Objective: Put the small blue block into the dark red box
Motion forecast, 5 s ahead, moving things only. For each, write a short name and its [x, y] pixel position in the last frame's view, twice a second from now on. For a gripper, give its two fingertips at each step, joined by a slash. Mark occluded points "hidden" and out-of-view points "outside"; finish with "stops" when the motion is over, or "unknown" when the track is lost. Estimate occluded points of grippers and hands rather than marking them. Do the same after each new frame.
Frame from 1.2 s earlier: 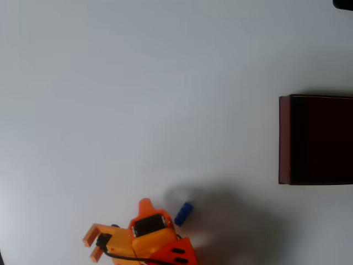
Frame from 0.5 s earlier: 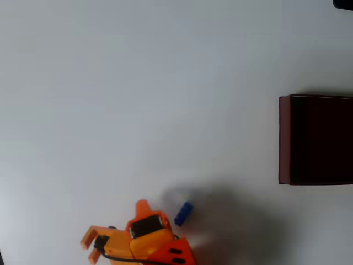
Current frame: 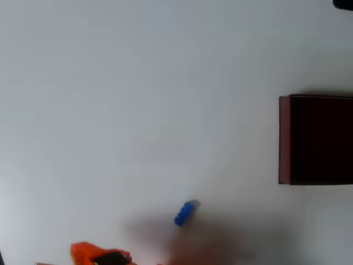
gripper: [76, 250]/[76, 250] [50, 263]/[50, 263] [43, 175]/[43, 175] [122, 205]/[122, 205] [188, 186]/[188, 186] [214, 199]/[214, 199] [215, 211]/[219, 213] [217, 221]/[224, 228] [186, 228]/[201, 241] [179, 215]/[197, 229] [176, 214]/[194, 228]

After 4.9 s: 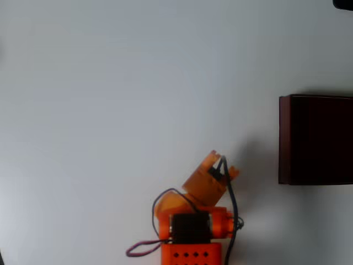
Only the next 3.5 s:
gripper: [178, 216]/[195, 230] [173, 212]/[190, 225] [175, 211]/[183, 217] [203, 196]/[207, 198] [305, 156]/[309, 157] [306, 156]/[326, 154] [203, 161]/[211, 154] [127, 199]/[127, 199]

